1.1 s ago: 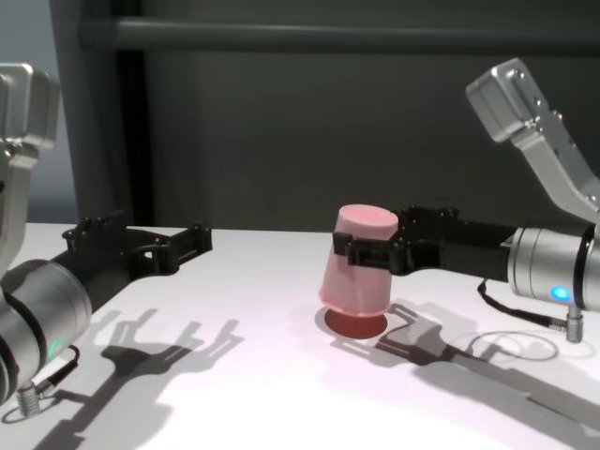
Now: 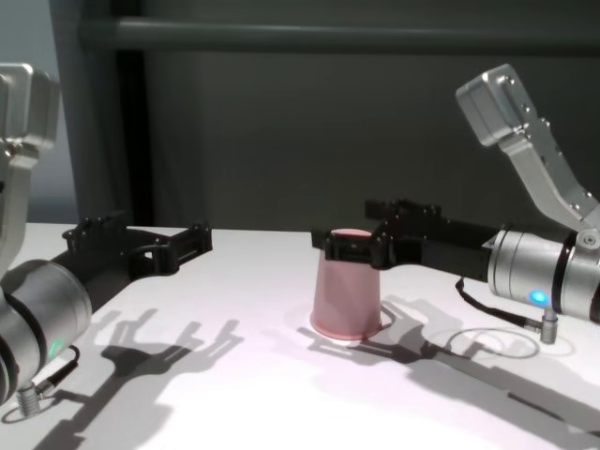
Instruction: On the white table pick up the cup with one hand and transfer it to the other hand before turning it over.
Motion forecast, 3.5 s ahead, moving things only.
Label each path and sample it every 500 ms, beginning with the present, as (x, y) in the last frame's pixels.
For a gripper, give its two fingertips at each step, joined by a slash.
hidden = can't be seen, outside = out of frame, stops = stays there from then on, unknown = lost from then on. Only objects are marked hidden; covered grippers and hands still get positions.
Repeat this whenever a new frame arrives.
robot's right gripper: (320, 222)/(372, 199) (370, 170)/(430, 150) (452, 161)/(521, 150) (504, 186)/(578, 182) (515, 216)/(591, 212) (511, 226)/(588, 222) stops

